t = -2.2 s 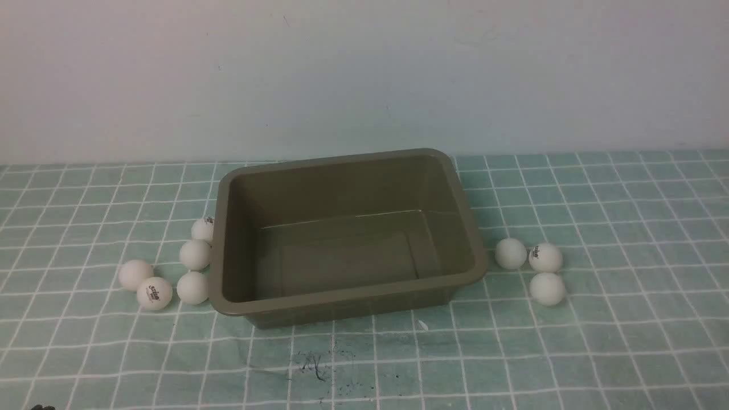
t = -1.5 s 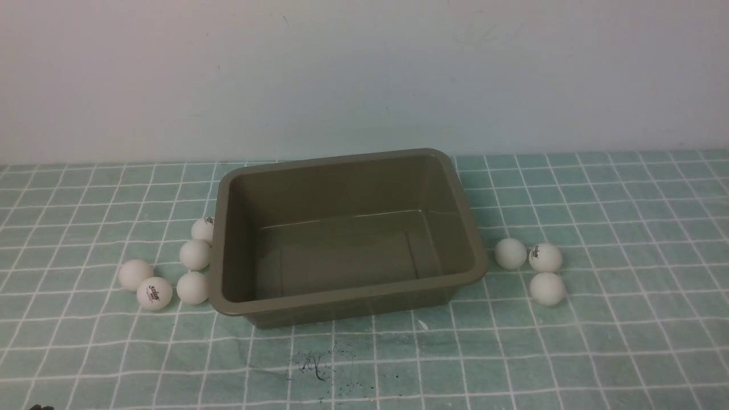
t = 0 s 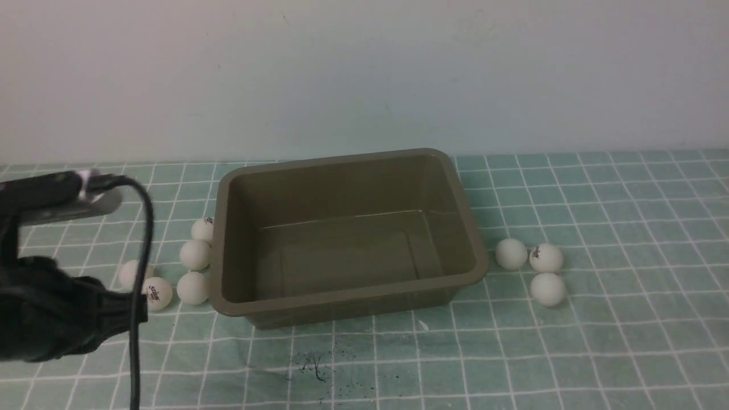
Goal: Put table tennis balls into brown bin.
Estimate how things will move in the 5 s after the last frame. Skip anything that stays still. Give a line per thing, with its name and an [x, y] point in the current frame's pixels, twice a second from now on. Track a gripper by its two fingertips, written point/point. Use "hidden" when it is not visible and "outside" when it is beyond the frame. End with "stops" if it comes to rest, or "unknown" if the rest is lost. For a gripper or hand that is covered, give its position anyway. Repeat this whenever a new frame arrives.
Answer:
white table tennis ball: [136, 276] [136, 276] [131, 265] [125, 251] [244, 270] [318, 276] [361, 271] [366, 270] [347, 272] [342, 272] [348, 270]
white table tennis ball: [154, 294] [154, 294] [154, 294] [154, 294] [154, 294] [155, 293] [155, 293] hidden hidden hidden [307, 275]
white table tennis ball: [546, 259] [546, 259] [546, 259] [546, 259] hidden [546, 259] [546, 259] [546, 259] [547, 259] [525, 230] [477, 204]
white table tennis ball: [548, 289] [548, 289] [548, 289] [548, 289] [550, 290] [561, 275] [486, 218] [427, 192] [418, 204] stops
robot's left gripper: [124, 316]/[124, 316] [120, 271]/[120, 271] [111, 269]/[145, 261] [122, 255]/[150, 247] [246, 215]/[273, 215] [214, 170]/[228, 171] [87, 269]/[87, 269] [133, 296]/[174, 295] [120, 245]/[150, 245] [257, 240]/[297, 245] [143, 183]/[144, 183]
robot's right gripper: outside [705, 297]/[705, 297] [674, 286]/[674, 286] [724, 269]/[724, 269] [565, 276]/[601, 275] [537, 295]/[565, 295] [462, 200]/[492, 195] [440, 170]/[484, 156] [553, 238]/[581, 235] [534, 272]/[560, 270] [452, 195]/[479, 190]

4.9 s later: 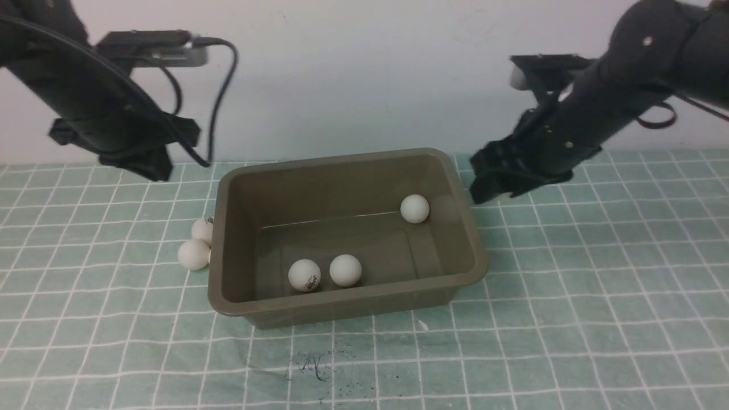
brown bin: [347, 236] [347, 236] [347, 236] [347, 236] [326, 238] [326, 238] [326, 238] [327, 239] [360, 235] [376, 233] [376, 232]
white table tennis ball: [345, 270] [361, 272] [354, 274] [354, 274] [343, 274] [339, 274] [339, 274] [339, 274] [358, 273] [379, 270] [396, 270]
white table tennis ball: [304, 276] [320, 273] [323, 271] [322, 270] [312, 271] [308, 271] [306, 272] [308, 272] [326, 270] [347, 268] [359, 267]
white table tennis ball: hidden hidden [220, 263] [218, 264] hidden [191, 265] [189, 265] [190, 264] [192, 264] [191, 263] [213, 255]
white table tennis ball: [194, 254] [194, 254] [158, 224] [255, 211] [243, 276] [246, 286] [251, 280] [251, 273] [283, 266] [299, 263] [299, 265]
white table tennis ball: hidden hidden hidden hidden hidden hidden [457, 180] [407, 156] [401, 244] [415, 247] [421, 244]
white table tennis ball: [496, 190] [402, 260] [376, 243] [358, 228] [347, 237] [345, 248] [347, 249] [349, 248] [371, 243] [387, 235] [392, 230]
white table tennis ball: [415, 208] [415, 208] [415, 208] [415, 208] [379, 211] [350, 219] [334, 223] [349, 221] [385, 218] [404, 215] [410, 212]
robot's left gripper: [163, 174]/[165, 174] [163, 245]/[196, 241] [150, 229]/[177, 228] [240, 207]/[266, 210] [155, 174]/[172, 176] [116, 220]/[126, 219] [111, 219]/[128, 218] [164, 229]/[190, 228] [168, 232]/[208, 231] [168, 268]/[209, 268] [170, 224]/[198, 225]
robot's right gripper: [478, 196]/[505, 192] [421, 216]/[469, 196] [551, 137]/[594, 127] [489, 203]/[514, 201] [445, 193]/[474, 188] [423, 167]/[451, 163] [441, 184]/[464, 180] [391, 154]/[417, 147] [411, 225]/[454, 210] [481, 92]/[526, 84] outside

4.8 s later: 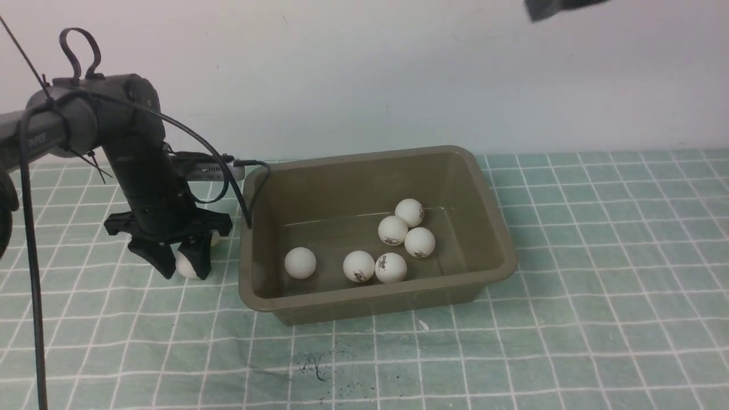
white table tennis ball: [391, 268] [403, 274] [415, 281] [423, 285] [416, 284] [403, 282] stops
white table tennis ball: [189, 262] [248, 245] [306, 229] [353, 216] [351, 220] stops
white table tennis ball: [206, 232] [206, 232] [206, 232] [213, 221] [245, 165] [325, 180] [326, 296] [325, 293] [340, 290] [346, 289] [346, 289]
white table tennis ball: [419, 243] [425, 247] [431, 251] [432, 253] [416, 249] [406, 247] [412, 246] stops
white table tennis ball: [409, 213] [413, 212] [416, 211] [419, 209] [416, 209] [408, 211] [399, 216] stops
robot's left gripper: [177, 276]/[203, 277] [261, 180]/[289, 185] [233, 189]/[255, 196] [199, 211]/[221, 213] [180, 212]/[205, 214] [315, 177]/[339, 182] [301, 136]/[313, 139] [257, 94]/[257, 94] [191, 197]/[191, 197] [123, 222]/[123, 222] [118, 255]/[118, 255]
robot's right gripper: [538, 6]/outside [654, 140]/[675, 135] [711, 230]/[711, 230] [710, 223]/[710, 223] [716, 241]/[716, 241] [725, 246]/[725, 246] outside outside outside stops

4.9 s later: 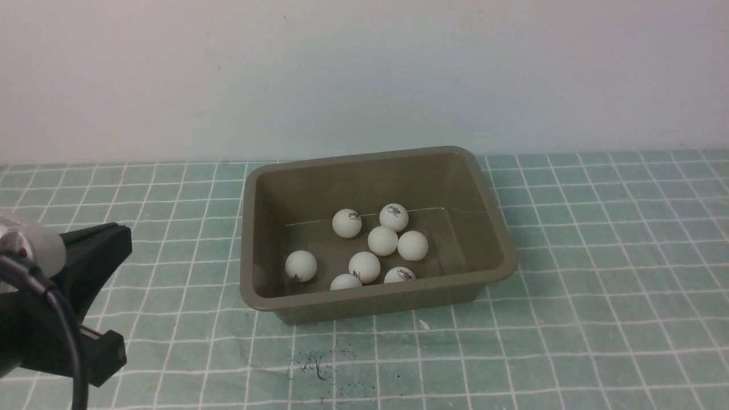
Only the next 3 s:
robot's left gripper: [126, 237]/[126, 237] [29, 406]/[29, 406] outside stops

